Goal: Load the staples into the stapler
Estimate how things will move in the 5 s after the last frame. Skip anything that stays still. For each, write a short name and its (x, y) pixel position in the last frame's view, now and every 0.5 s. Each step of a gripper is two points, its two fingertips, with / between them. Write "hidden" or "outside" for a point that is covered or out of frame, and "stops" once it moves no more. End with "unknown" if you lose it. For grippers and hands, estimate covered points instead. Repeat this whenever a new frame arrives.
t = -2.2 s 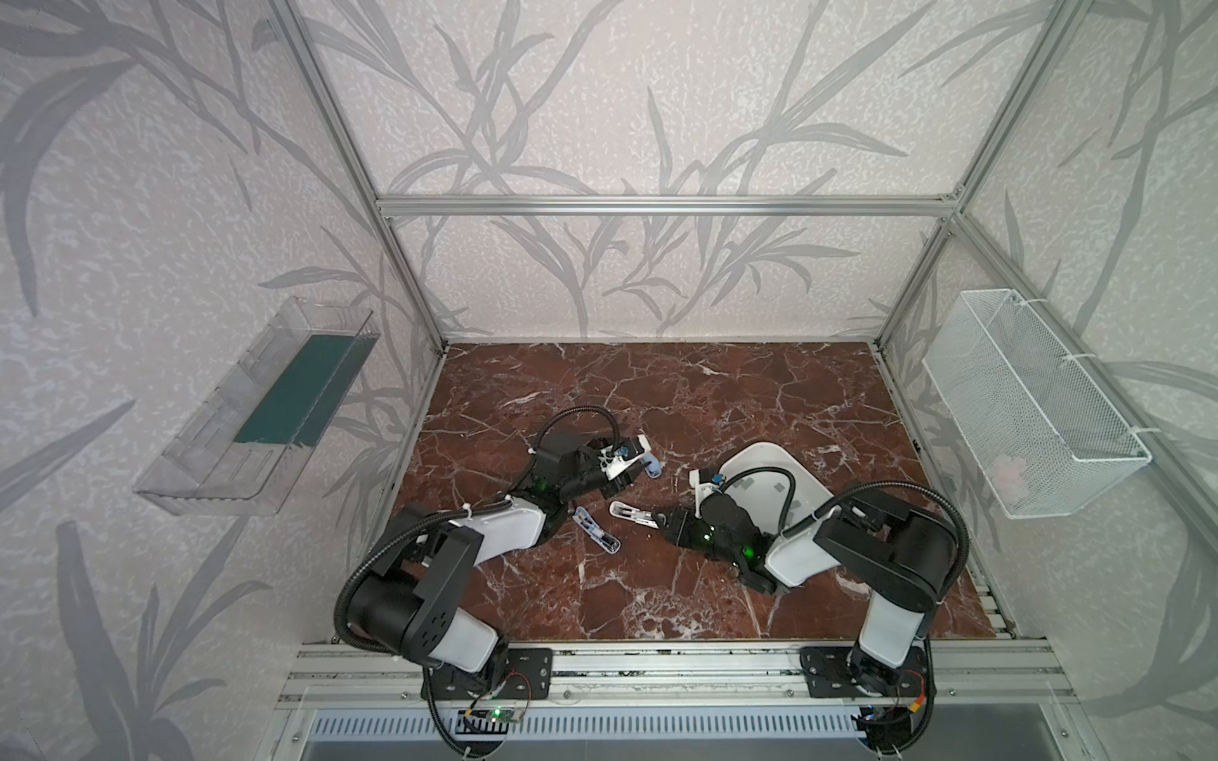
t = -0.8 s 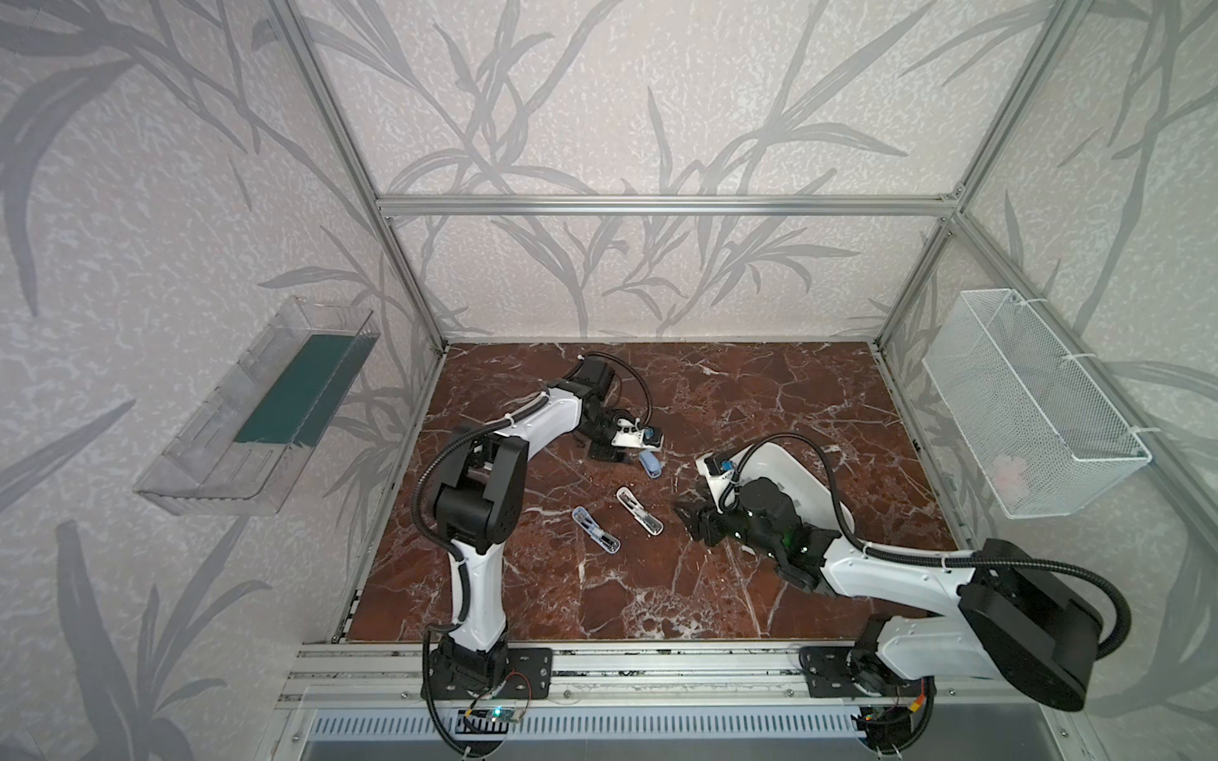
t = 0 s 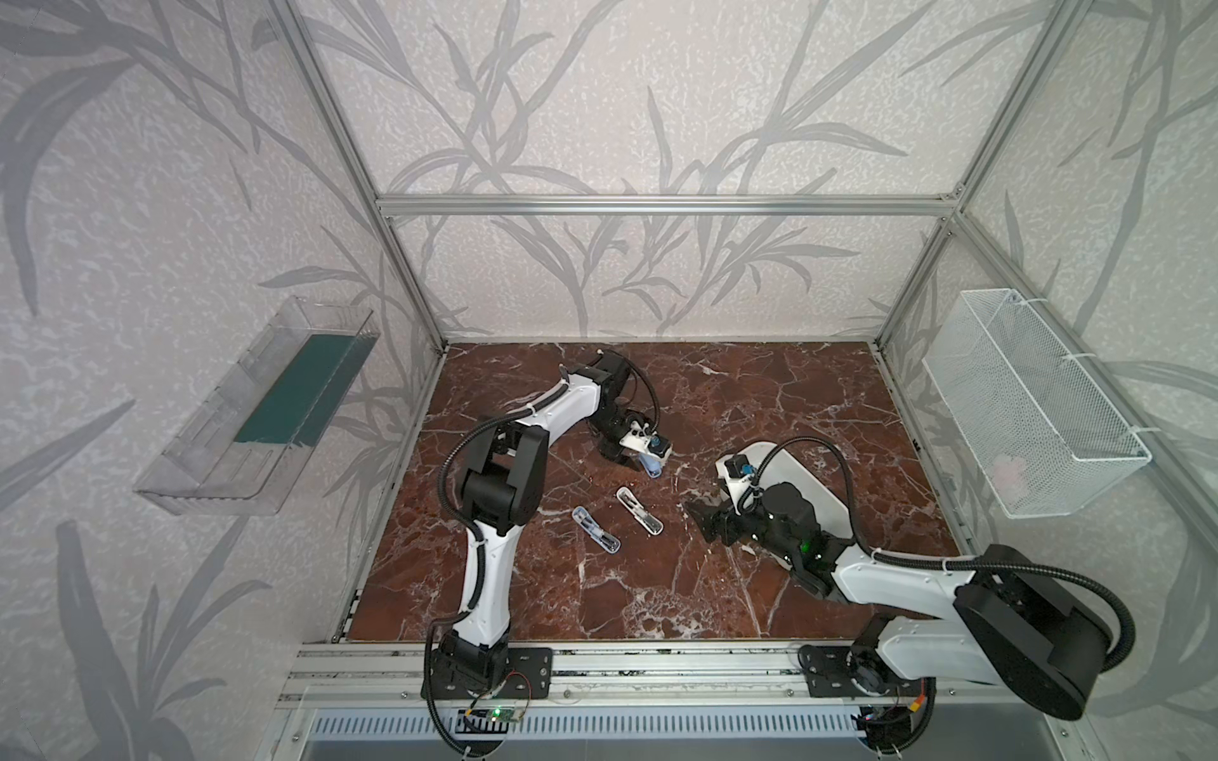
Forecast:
light blue stapler: (649, 462) (650, 464) (651, 465) (654, 475) (658, 491) (662, 506) (664, 503) (665, 500) (666, 497) (670, 491) (674, 485)
robot's left gripper: (659, 443)/(644, 467) (669, 451)/(654, 471) (664, 460)/(655, 471) (661, 462)/(655, 470) (676, 442)/(670, 451) (678, 503)/(677, 515) (681, 487)/(681, 499) (681, 494)/(681, 506) (682, 491)/(682, 503) (666, 486)/(667, 498) (667, 474)/(669, 486)
robot's right gripper: (687, 503)/(717, 482) (686, 502)/(716, 482) (685, 503)/(714, 484) (684, 501)/(713, 483) (693, 490)/(712, 479) (698, 495)/(709, 491) (684, 501)/(692, 498) (684, 498)/(690, 496) (680, 495)/(682, 494) (685, 490)/(686, 490) (692, 486)/(694, 486)

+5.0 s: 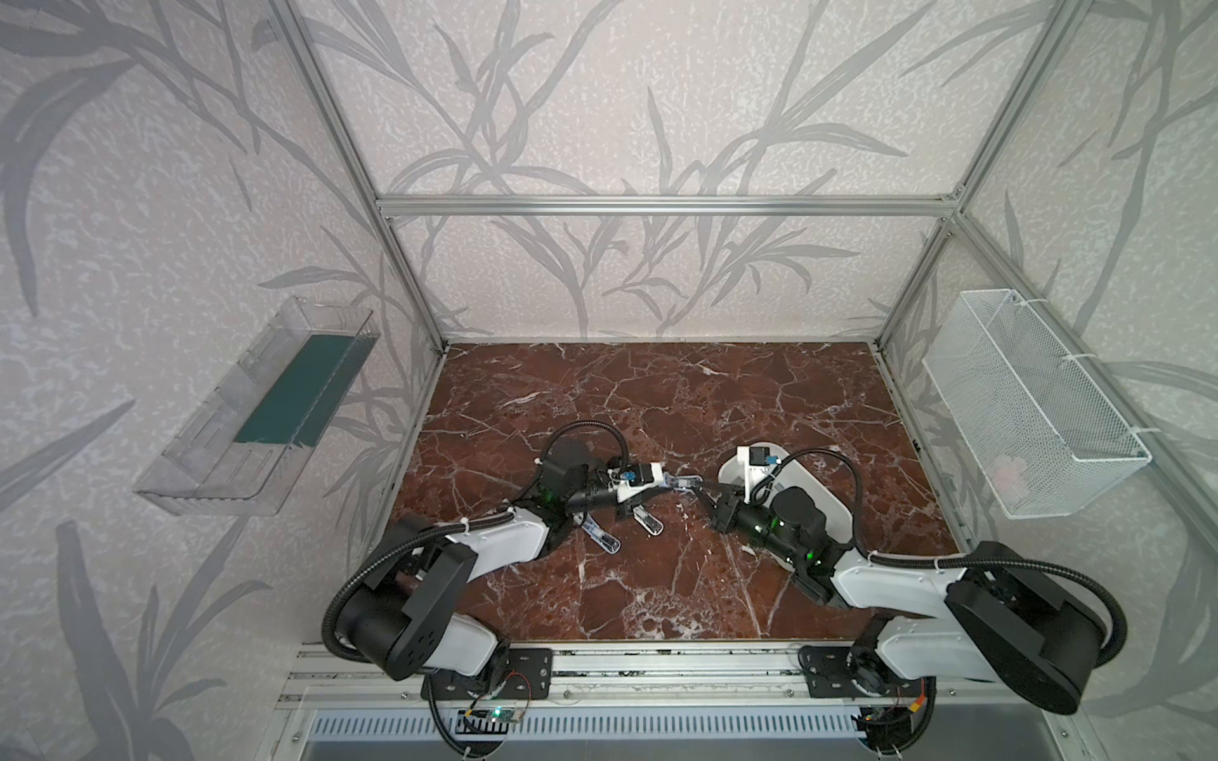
light blue stapler: (674, 485) (673, 487) (672, 490) (660, 491) (660, 492) (658, 496) (655, 500) hidden (657, 491) (649, 495) (647, 504)
robot's left gripper: (667, 474)/(669, 486) (665, 444)/(672, 458) (627, 411)/(641, 423) (616, 423)/(640, 448) (551, 428)/(601, 439) (549, 434)/(598, 440) (555, 431)/(604, 438) stops
robot's right gripper: (692, 486)/(694, 486) (698, 481)/(700, 480) (690, 500)/(692, 499) (674, 499)/(675, 499) (671, 504)/(675, 505) (677, 510)/(691, 513) (649, 492)/(670, 487) (651, 513)/(669, 507) (657, 503)/(665, 501) (649, 507)/(655, 508) (649, 514)/(660, 516)

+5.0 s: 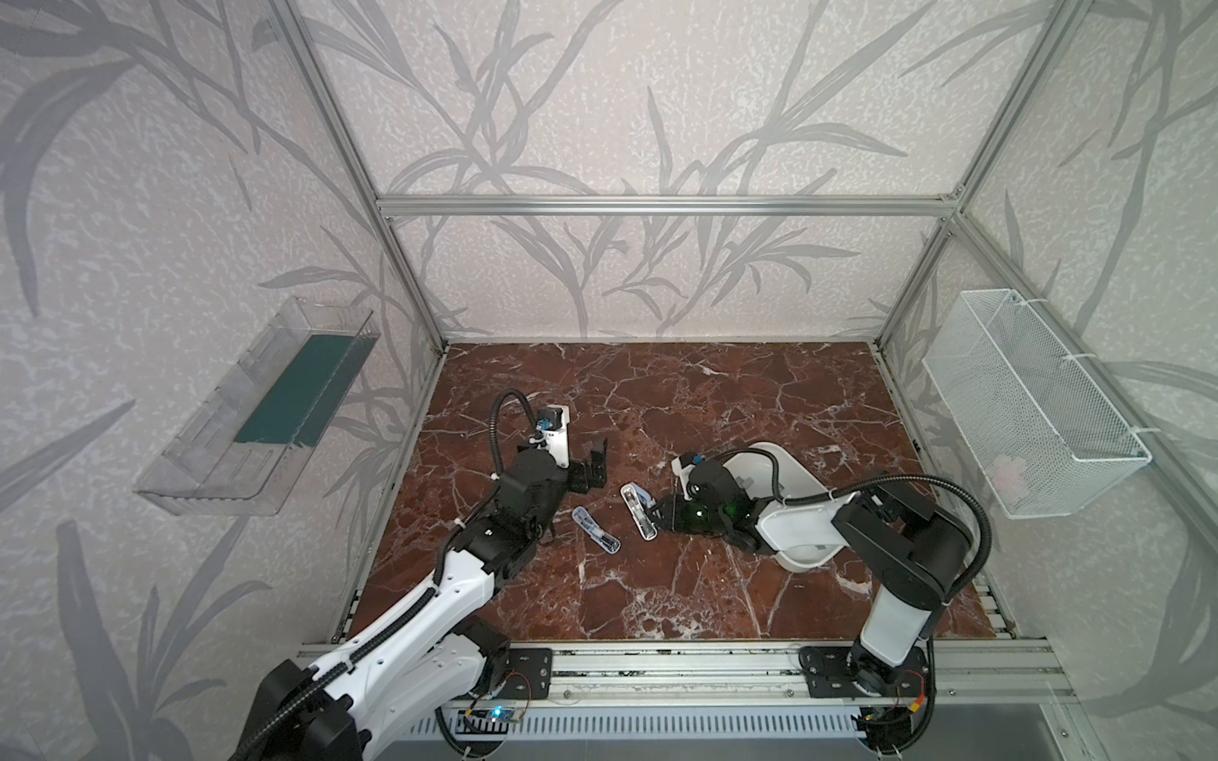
light blue stapler: (647, 504) (657, 498) (658, 493) (679, 500) (674, 499) (663, 494) (658, 492) hidden hidden hidden hidden
robot's right gripper: (649, 514)/(660, 516) (662, 510)/(670, 511) (668, 506)/(670, 507) (678, 515)/(679, 515) (671, 506)/(688, 509) (659, 494)/(673, 493) (663, 496)/(676, 492) (658, 516)/(665, 512) (646, 522)/(659, 515) (644, 517)/(658, 509) (644, 511)/(652, 507)

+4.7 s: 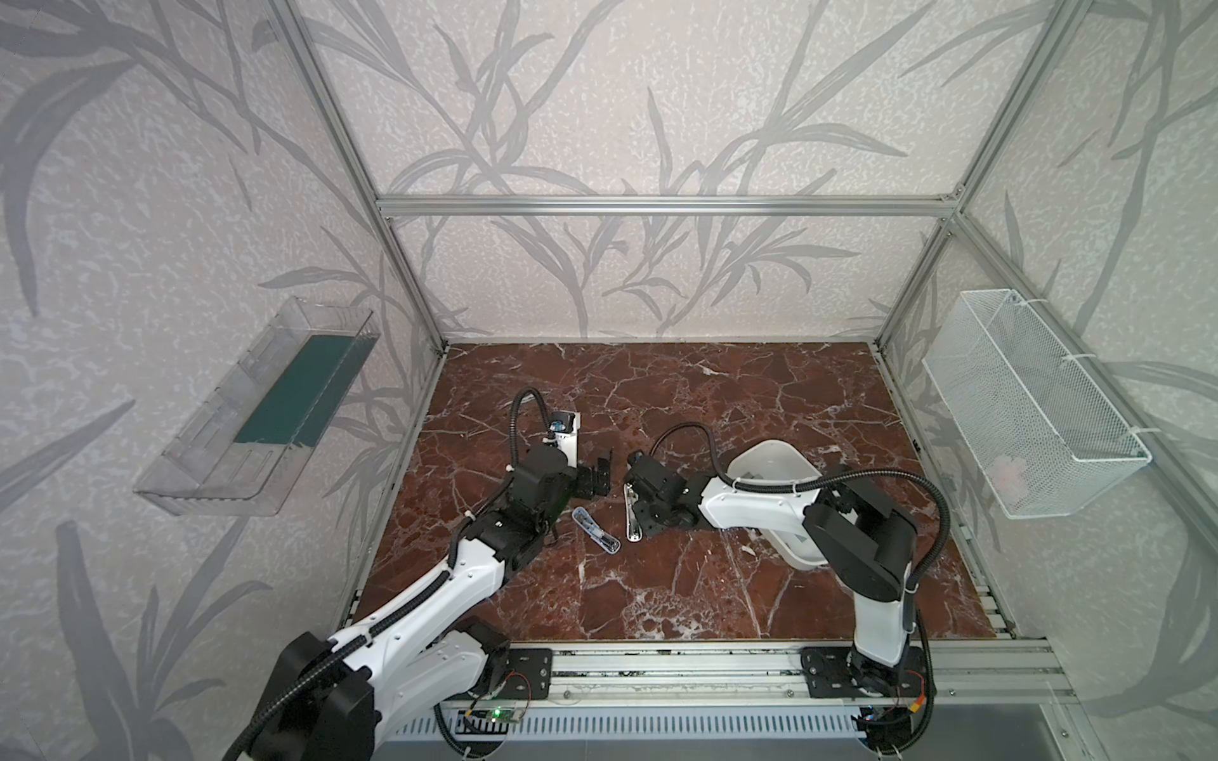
robot's left gripper: (566, 441)/(612, 450) (566, 441)/(613, 451) (562, 436)/(610, 445) (542, 401)/(593, 408) (546, 405)/(595, 414) stops
robot's right gripper: (643, 513)/(656, 506) (646, 510)/(651, 507) (673, 480)/(678, 478) (778, 469)/(785, 469) (757, 467)/(770, 467) (786, 476)/(803, 481) (797, 499)/(813, 512) (794, 491)/(809, 503) stops

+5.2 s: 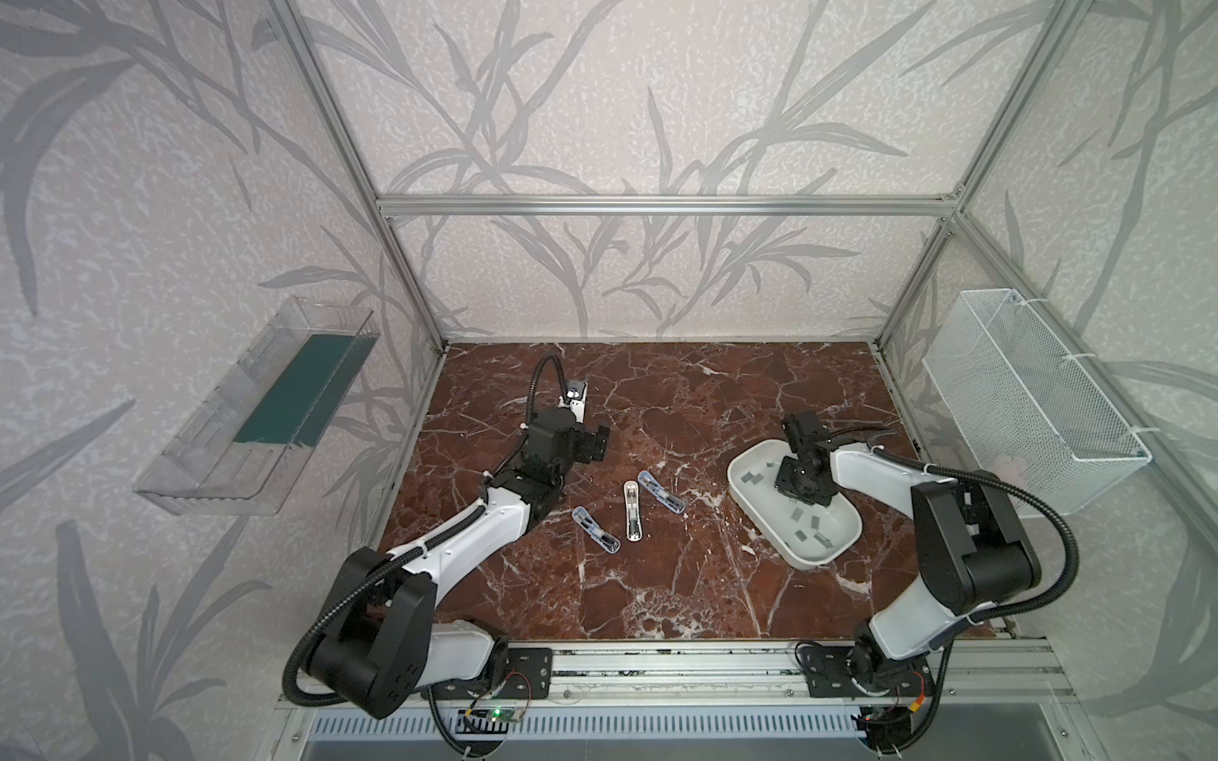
robot's left gripper: (556, 406)/(602, 419) (557, 408)/(603, 421) (543, 411)/(589, 417) (512, 456)/(560, 452) (509, 479)/(554, 472) (515, 476)/(560, 472) stops
robot's right gripper: (792, 490)/(799, 493) (795, 491)/(799, 493) (789, 470)/(795, 471) (747, 455)/(752, 454) (668, 475)/(673, 473) (654, 478)/(658, 476) (662, 486)/(665, 483) stops

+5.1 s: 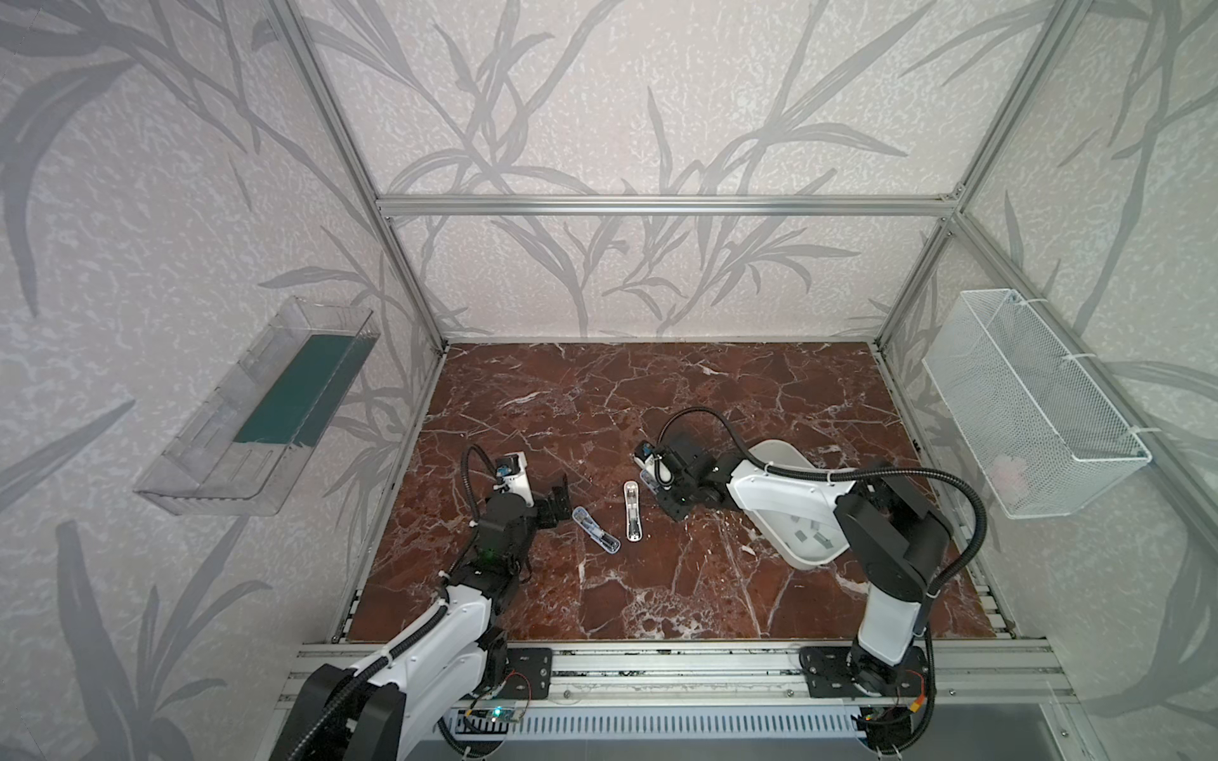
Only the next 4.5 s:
robot's right gripper: (664, 495)/(667, 491) (666, 496)/(669, 493) (668, 501)/(674, 495) (673, 506)/(680, 499) (686, 471)/(698, 464) (799, 466)/(814, 467) (794, 482)/(806, 484) (791, 505)/(804, 511) stops

